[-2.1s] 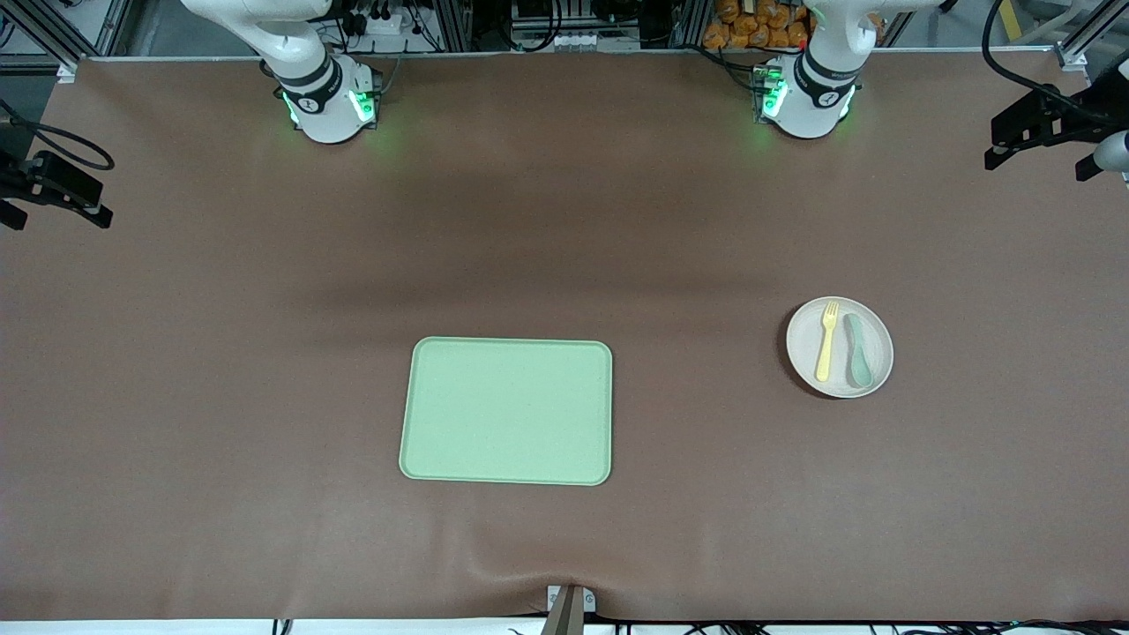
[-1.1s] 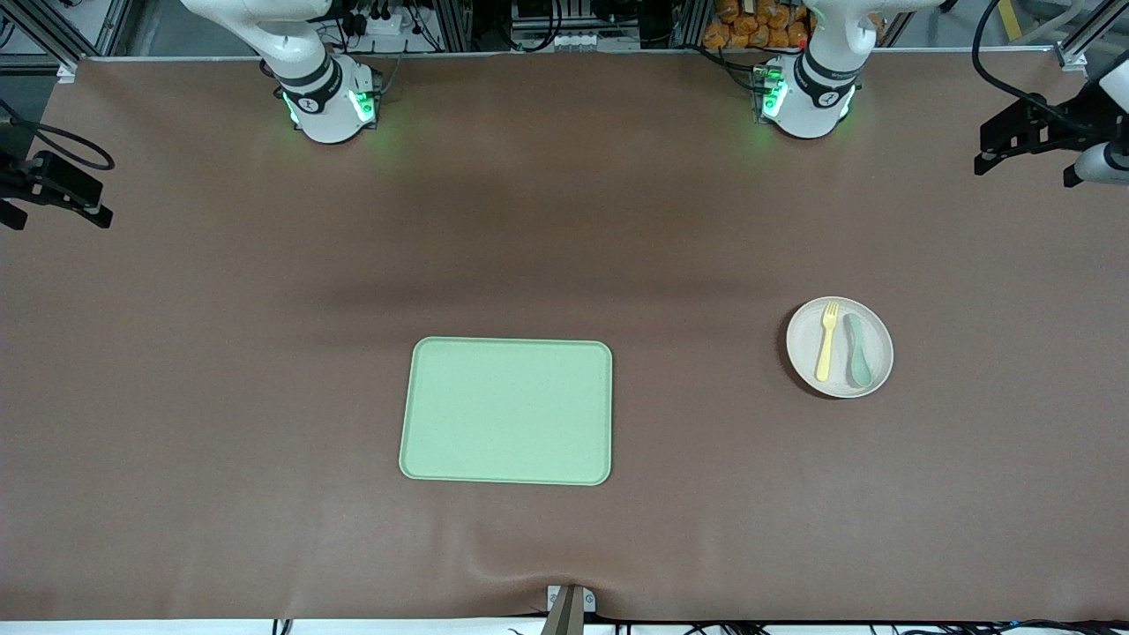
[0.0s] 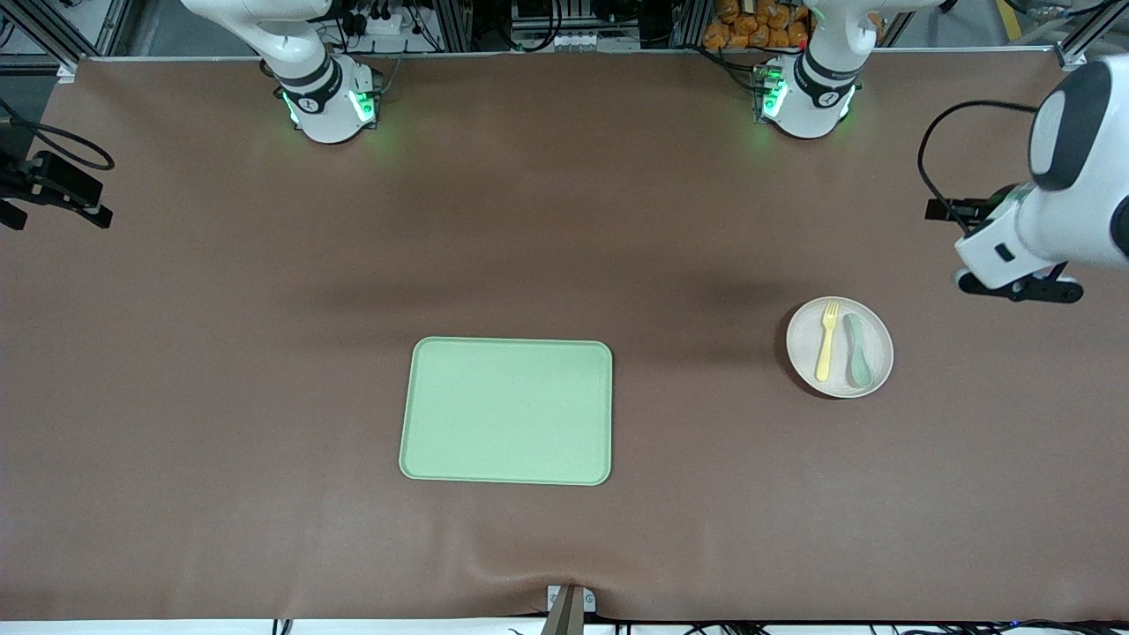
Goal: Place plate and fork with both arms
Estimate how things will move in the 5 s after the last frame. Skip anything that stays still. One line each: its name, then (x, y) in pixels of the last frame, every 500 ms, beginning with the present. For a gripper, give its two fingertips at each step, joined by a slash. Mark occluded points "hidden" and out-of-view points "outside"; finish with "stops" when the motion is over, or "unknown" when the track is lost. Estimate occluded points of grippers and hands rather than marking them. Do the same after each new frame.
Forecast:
round beige plate: (840, 347) (840, 347) (840, 347) (840, 347) (840, 347) (840, 347) (840, 347) (842, 347) (815, 351) (757, 361) (700, 371)
yellow fork: (826, 340) (826, 340) (826, 340) (826, 340) (826, 340) (826, 340) (826, 340) (830, 339) (803, 344) (743, 356) (682, 367)
pale green spoon: (857, 351) (857, 351) (857, 351) (857, 351) (857, 351) (857, 351) (859, 351) (862, 351) (836, 355) (782, 363) (728, 371)
robot's left gripper: (940, 210)/(1010, 215) (911, 273)/(971, 280) (907, 321)/(958, 321) (887, 342)/(932, 339) (873, 344)/(916, 341) (869, 344)/(910, 342) (871, 343)/(901, 343) (878, 344)/(889, 344) (882, 346)/(887, 346) (862, 352)/(865, 352) (758, 355)/(761, 354)

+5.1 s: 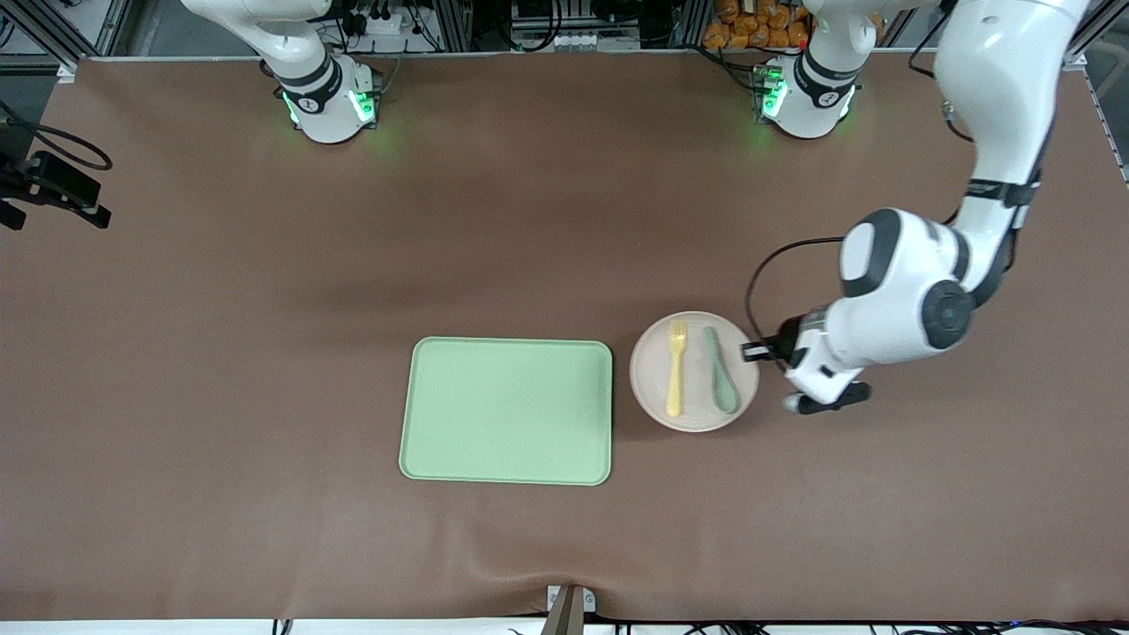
round beige plate: (693, 372) (638, 382) (584, 393) (549, 402) (547, 411) stops
yellow fork: (676, 369) (621, 380) (567, 392) (533, 402) (531, 409) stops
pale green spoon: (722, 372) (665, 380) (608, 388) (572, 397) (570, 406) stops
robot's left gripper: (742, 354)/(745, 354) (642, 375)/(644, 374) (598, 374)/(601, 373) (584, 377)/(586, 376) (586, 386)/(588, 385) (588, 389)/(590, 388) (582, 395)/(601, 388) (576, 407)/(616, 392) (610, 410)/(654, 393) (698, 392)/(746, 380) (793, 358)/(849, 351)
robot's right gripper: (26, 223)/(105, 221) (28, 223)/(107, 221) (39, 232)/(116, 230) (53, 260)/(127, 258) (69, 276)/(141, 273) (116, 282)/(185, 284) (183, 291)/(247, 293) (299, 337)/(362, 334) (411, 380)/(467, 375) (477, 398)/(520, 391) (500, 406)/(535, 399)

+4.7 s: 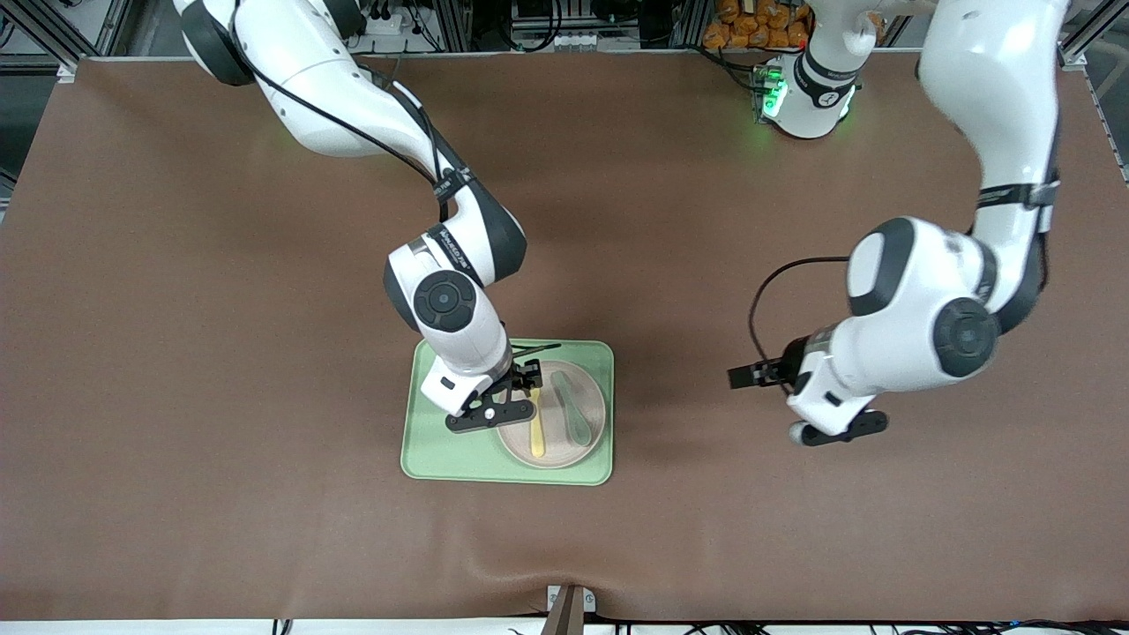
yellow fork: (534, 415) (534, 415) (534, 415) (534, 415) (534, 415) (502, 426) (471, 437) (454, 430) (460, 423) (454, 422) (449, 420)
robot's left gripper: (734, 380)/(784, 370) (823, 343)/(882, 341) (853, 324)/(920, 328) (937, 298)/(1011, 302) (987, 209)/(1069, 211) (1024, 182)/(1110, 187) (1031, 181)/(1115, 189) (1021, 186)/(1103, 196) (987, 230)/(1065, 240) (980, 229)/(1056, 240) (978, 222)/(1055, 232)
robot's right gripper: (485, 399)/(525, 392) (505, 410)/(537, 403) (513, 414)/(539, 408) (516, 414)/(539, 409) (521, 413)/(536, 410) (527, 413)/(531, 412) (470, 431)/(475, 431) (453, 425)/(457, 426) (456, 417)/(460, 417) (438, 416)/(472, 417) (377, 428)/(425, 434)

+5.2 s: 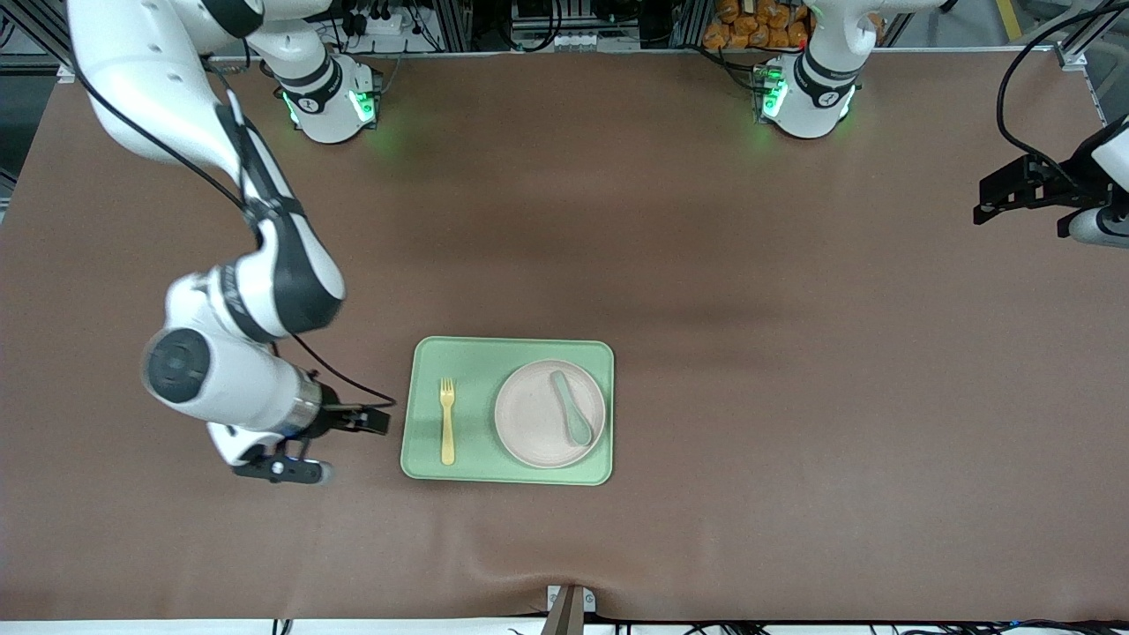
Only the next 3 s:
robot's right gripper: (328, 423)/(380, 427) (212, 351)/(276, 355) (86, 263)/(160, 268) (87, 234)/(159, 237) (57, 231)/(134, 235) (50, 233)/(128, 236) unknown

